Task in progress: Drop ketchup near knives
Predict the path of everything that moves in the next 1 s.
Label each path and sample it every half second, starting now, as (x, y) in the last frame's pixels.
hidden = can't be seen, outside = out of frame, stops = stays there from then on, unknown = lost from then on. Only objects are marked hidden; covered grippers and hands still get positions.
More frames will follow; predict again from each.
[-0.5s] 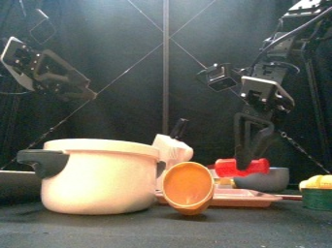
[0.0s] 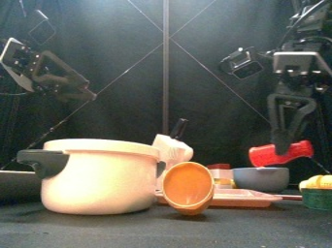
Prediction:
red ketchup bottle: (280, 154) (328, 166) (328, 184)

